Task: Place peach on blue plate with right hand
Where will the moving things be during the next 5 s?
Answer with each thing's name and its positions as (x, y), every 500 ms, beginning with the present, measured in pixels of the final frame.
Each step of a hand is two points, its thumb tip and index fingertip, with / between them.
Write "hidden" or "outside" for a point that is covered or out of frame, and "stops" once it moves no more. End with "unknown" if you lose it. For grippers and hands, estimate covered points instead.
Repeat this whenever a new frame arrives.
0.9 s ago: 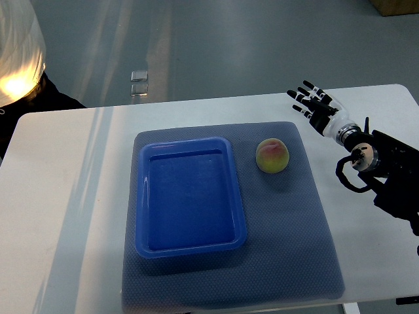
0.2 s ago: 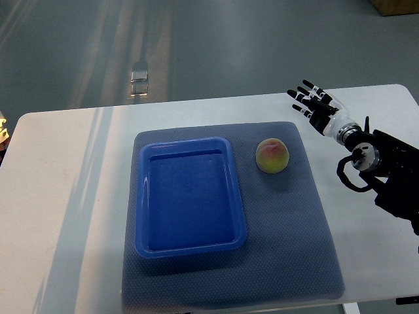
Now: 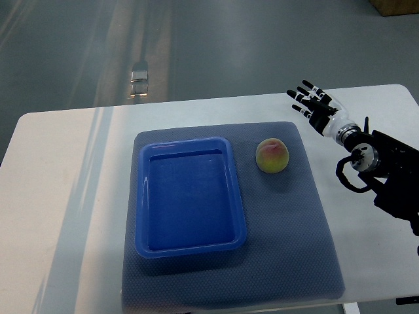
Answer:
peach: (272, 156) (272, 156) (272, 156) (272, 156) (272, 156) (272, 156) (272, 156) (270, 151) (220, 137) (188, 164) (185, 176)
black and white robot hand: (287, 92)/(303, 81) (287, 92)/(302, 81) (274, 86)/(289, 65) (264, 108)/(260, 71) (269, 148)/(244, 111) (276, 164)/(245, 129) (284, 172)/(250, 141) (280, 167)/(252, 140) (231, 154)/(201, 127) (200, 179)/(168, 155) (199, 186)/(160, 158)

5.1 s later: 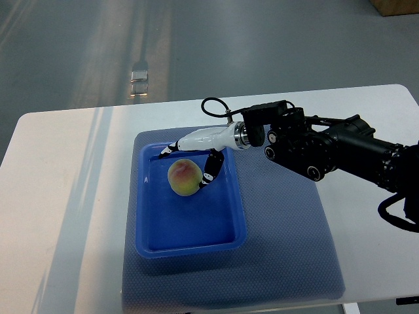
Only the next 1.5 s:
black and white robot hand: (200, 186)/(159, 157) (222, 129)/(201, 83) (267, 66)/(286, 37) (285, 66)/(306, 56)

